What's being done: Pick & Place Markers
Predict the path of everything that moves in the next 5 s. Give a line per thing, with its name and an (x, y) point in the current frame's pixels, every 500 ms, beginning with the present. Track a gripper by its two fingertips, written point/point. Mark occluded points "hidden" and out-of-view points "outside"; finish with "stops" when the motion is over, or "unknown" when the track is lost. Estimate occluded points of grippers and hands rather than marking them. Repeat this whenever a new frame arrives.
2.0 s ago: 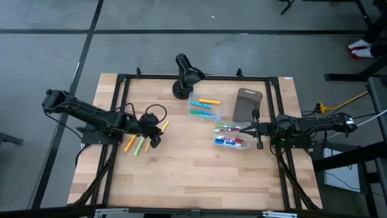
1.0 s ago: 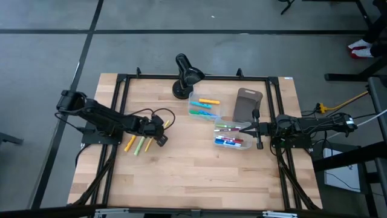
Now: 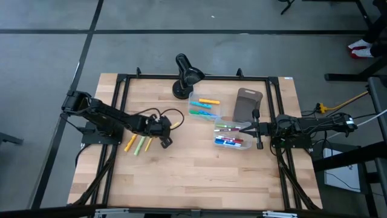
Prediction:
thin yellow pen: (171, 128) (188, 126) (197, 124) (198, 126) (198, 126) (199, 125) (200, 124) (200, 123) (200, 123) (208, 117) (231, 104)
robot's left gripper: (167, 131)/(168, 132) (187, 127)/(187, 128) (196, 125)/(196, 126) (197, 127)/(197, 128) (197, 127)/(197, 128) (198, 126)/(198, 127) (199, 125)/(199, 126) (199, 124)/(199, 125) (199, 123)/(199, 125) (198, 123)/(199, 129) (194, 125)/(195, 132)
robot's right gripper: (239, 132)/(239, 131) (239, 132)/(239, 131) (239, 132)/(239, 131) (240, 130)/(240, 130) (251, 117)/(251, 117) (242, 114)/(242, 114) (215, 122)/(215, 115) (199, 124)/(200, 115) (200, 120)/(200, 118) (200, 120)/(201, 118) (224, 102)/(225, 101)

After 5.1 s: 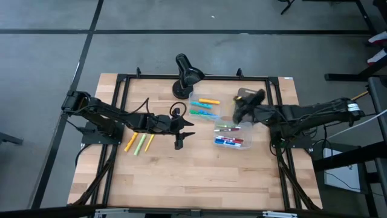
thin yellow pen: (235, 102) (247, 103) (247, 107) (246, 111) stops
thin yellow pen: (150, 142) (150, 142) (150, 142) (150, 142) (150, 142) (150, 142) (150, 142) (150, 142) hidden (147, 140) (159, 140)
robot's left gripper: (194, 125)/(195, 132) (194, 125)/(195, 132) (194, 125)/(195, 133) (192, 126)/(193, 133) (183, 135)/(184, 141) (168, 135)/(171, 141) (155, 132)/(159, 137) (148, 136)/(152, 141) (148, 139)/(151, 143) (149, 142)/(149, 142) (156, 138)/(156, 139)
robot's right gripper: (232, 98)/(233, 97) (250, 98)/(251, 97) (251, 98)/(254, 97) (248, 100)/(256, 98) (243, 103)/(251, 99) (229, 118)/(233, 110) (220, 130)/(223, 121) (215, 135)/(218, 126) (215, 135)/(217, 126) (214, 136)/(216, 127) (210, 138)/(213, 130)

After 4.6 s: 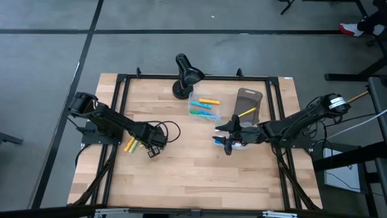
thin yellow pen: (147, 140) (162, 140) (176, 140) (185, 140) (189, 140) (193, 140) (195, 140) (195, 140) (197, 137) (203, 125) (219, 108)
robot's left gripper: (150, 141)/(150, 142) (158, 138)/(159, 139) (175, 141)/(175, 142) (189, 139)/(189, 140) (194, 141)/(194, 141) (195, 140)/(195, 141) (195, 141)/(195, 142) (195, 140)/(195, 142) (195, 138)/(195, 143) (191, 137)/(191, 146) (188, 138)/(188, 146)
robot's right gripper: (213, 137)/(216, 128) (210, 138)/(213, 130) (209, 138)/(212, 129) (205, 140)/(208, 131) (205, 143)/(206, 133) (201, 140)/(202, 130) (195, 145)/(194, 136) (194, 139)/(194, 136) (194, 139)/(194, 137) (196, 127)/(197, 125) (214, 108)/(216, 106)

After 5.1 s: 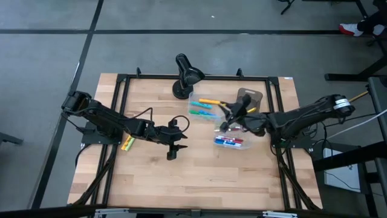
thin yellow pen: (224, 105) (244, 97) (249, 99) (246, 101) (242, 104) (242, 106) stops
robot's left gripper: (188, 138)/(188, 146) (188, 138)/(188, 146) (188, 138)/(188, 146) (187, 138)/(188, 146) (186, 138)/(187, 146) (166, 137)/(167, 144) (143, 138)/(147, 144) (133, 136)/(138, 141) (130, 138)/(135, 144) (129, 141)/(133, 144) (136, 140)/(138, 142)
robot's right gripper: (219, 104)/(220, 103) (241, 94)/(243, 92) (246, 93)/(248, 93) (247, 96)/(249, 95) (248, 94)/(252, 93) (245, 96)/(250, 94) (231, 98)/(235, 95) (221, 112)/(224, 108) (218, 117)/(221, 113) stops

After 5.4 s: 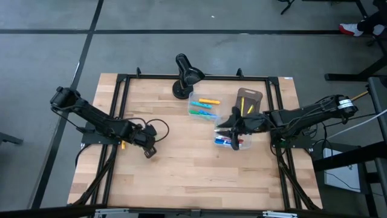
light green highlighter: hidden (163, 140) (171, 138) (176, 135) (180, 133) (182, 133) (183, 133) (186, 133) (191, 135) (198, 138) (203, 135)
robot's left gripper: (151, 143)/(152, 144) (165, 144)/(165, 145) (172, 139)/(172, 140) (177, 135)/(178, 137) (181, 133)/(181, 135) (183, 134)/(183, 136) (184, 134)/(184, 136) (187, 132)/(187, 134) (191, 135)/(191, 137) (197, 138)/(197, 141) (204, 138)/(204, 140)
robot's right gripper: (217, 130)/(217, 125) (227, 147)/(224, 142) (248, 138)/(246, 132) (248, 135)/(246, 130) stops

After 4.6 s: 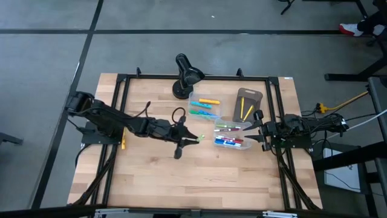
light green highlighter: (200, 139) (204, 134) (204, 114) (203, 105) (201, 102) (200, 101) (204, 109) stops
robot's left gripper: (199, 139)/(199, 141) (204, 135)/(204, 137) (204, 116)/(205, 118) (202, 104)/(203, 106) (201, 102)/(202, 104) (200, 99)/(202, 101) (199, 98)/(201, 102) (197, 102)/(199, 108) (184, 117)/(186, 123) (178, 123)/(179, 129) (171, 136)/(172, 141)

